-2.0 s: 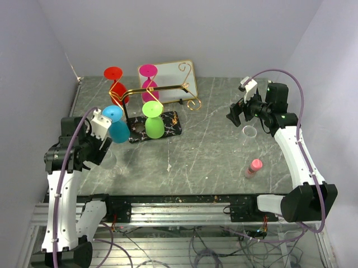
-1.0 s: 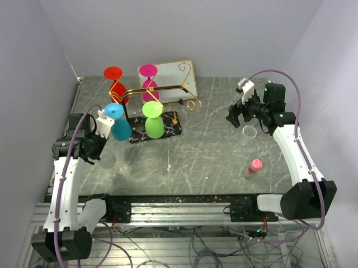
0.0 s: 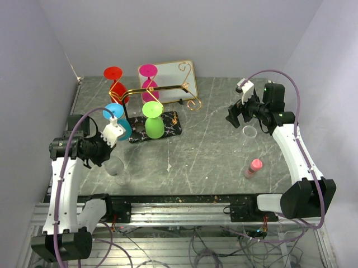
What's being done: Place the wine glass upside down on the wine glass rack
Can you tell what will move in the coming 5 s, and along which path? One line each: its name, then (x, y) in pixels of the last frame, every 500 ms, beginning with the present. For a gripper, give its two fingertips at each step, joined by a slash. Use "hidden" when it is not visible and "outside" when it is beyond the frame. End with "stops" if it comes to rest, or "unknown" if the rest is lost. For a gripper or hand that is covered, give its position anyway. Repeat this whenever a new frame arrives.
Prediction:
clear wine glass: (117, 170) (125, 159) (152, 153) (175, 111) (182, 82) (182, 74) (181, 74) (181, 76) (185, 73) (200, 57) (204, 43)
robot's left gripper: (110, 157)/(110, 157) (117, 147)/(117, 147) (146, 139)/(146, 139) (165, 97)/(165, 97) (164, 70)/(164, 70) (162, 65)/(162, 65) (163, 66)/(163, 66) (163, 70)/(163, 70) (153, 64)/(166, 78) (129, 63)/(150, 80) (114, 68)/(136, 83)
robot's right gripper: (226, 118)/(240, 104) (225, 118)/(239, 104) (225, 111)/(239, 97) (227, 90)/(242, 77) (209, 88)/(220, 75) (199, 85)/(206, 79) (199, 82)/(202, 79) (200, 80)/(200, 80) (208, 75)/(209, 75) (232, 52)/(233, 51) (231, 36)/(232, 36)

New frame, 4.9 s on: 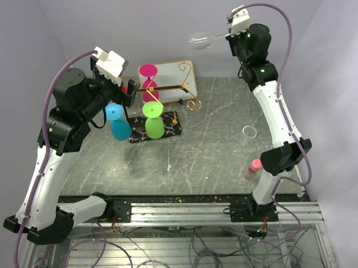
clear wine glass: (205, 40) (199, 52) (191, 64) (184, 71) (177, 74) (171, 77) (173, 80) (178, 84) (184, 83) (187, 78) (184, 76)
robot's left gripper: (118, 68)/(139, 83) (112, 68)/(134, 82) (111, 69)/(133, 83) (108, 68)/(130, 82) (105, 67)/(128, 80) (104, 67)/(127, 80) stops
robot's right gripper: (234, 37)/(235, 36) (221, 42)/(222, 41) (207, 45)/(208, 44) (196, 49)/(196, 48) (184, 53)/(184, 52) (175, 60)/(175, 59) (176, 64)/(176, 63) (181, 66)/(181, 65) (189, 66)/(189, 64) (193, 60)/(193, 59) (189, 60)/(189, 59)

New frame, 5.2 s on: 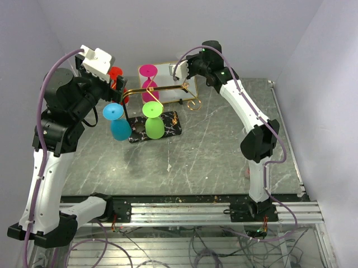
clear wine glass: (181, 76) (178, 79) (181, 84) (180, 83) (180, 82) stops
clear wine glass: (247, 139) (247, 139) (247, 139) (247, 139) (247, 139) (247, 139) (247, 139) (247, 139) (247, 139) (248, 139) (250, 119)
robot's left gripper: (103, 65)/(127, 79) (103, 65)/(126, 79) (103, 65)/(126, 79) (103, 67)/(126, 80) (102, 67)/(125, 80) (103, 71)/(126, 84) (107, 71)/(130, 83) (112, 73)/(133, 85) (114, 75)/(135, 86) stops
robot's right gripper: (186, 59)/(186, 57) (184, 62)/(184, 61) (184, 69)/(184, 67) (185, 71)/(184, 64) (180, 72)/(179, 64) (183, 76)/(184, 64) (214, 93)/(224, 78) (251, 121)/(267, 113) (253, 131)/(262, 127) (252, 132)/(255, 131) (258, 112)/(259, 111)

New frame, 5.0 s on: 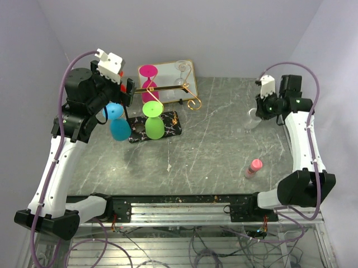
clear wine glass: (250, 121) (242, 79) (212, 64) (198, 55) (194, 57) (193, 62) (193, 63) (193, 64) (188, 64) (185, 68) (190, 87)
robot's left gripper: (114, 76)/(136, 87) (128, 73)/(147, 82) (142, 64)/(160, 72) (155, 61)/(170, 65) (164, 67)/(177, 68) (167, 67)/(176, 68) (169, 67)/(173, 68) (170, 68)/(170, 68) (166, 66)/(166, 66) (152, 61)/(152, 61) (166, 72)/(166, 72)
robot's right gripper: (257, 114)/(259, 114) (254, 72)/(256, 71) (218, 57)/(220, 55) (211, 48)/(213, 47) (209, 48)/(211, 47) (209, 55)/(210, 53) (209, 56)/(210, 54) (208, 57)/(210, 55) (209, 60)/(213, 56) (219, 59)/(231, 51) (244, 78)/(262, 72)

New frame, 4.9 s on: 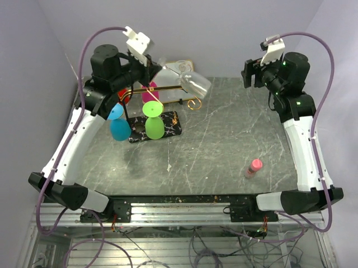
clear wine glass: (189, 81) (193, 117) (188, 126) (186, 122) (189, 119) (196, 117) (199, 116) stops
robot's left gripper: (161, 66)/(161, 66) (177, 93)/(177, 93) (181, 104)/(181, 104) (182, 102)/(182, 102) (183, 98)/(183, 98) (189, 96)/(189, 96) (192, 96)/(192, 96) (193, 96)/(193, 96) (195, 95)/(195, 95) (198, 98)/(198, 98) (197, 98)/(197, 98)
robot's right gripper: (242, 71)/(260, 65) (246, 98)/(266, 93) (246, 103)/(265, 99) (245, 105)/(264, 101) stops

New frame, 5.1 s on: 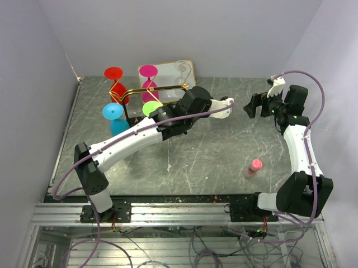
robot's left gripper: (197, 97)/(197, 97) (196, 100)/(196, 100) (194, 100)/(194, 100) (191, 100)/(191, 100) (191, 101)/(191, 101) (192, 101)/(192, 104) (191, 100)/(191, 104) (188, 99)/(188, 106) (187, 99)/(186, 106) (185, 100)/(184, 112) (182, 100)/(181, 120)

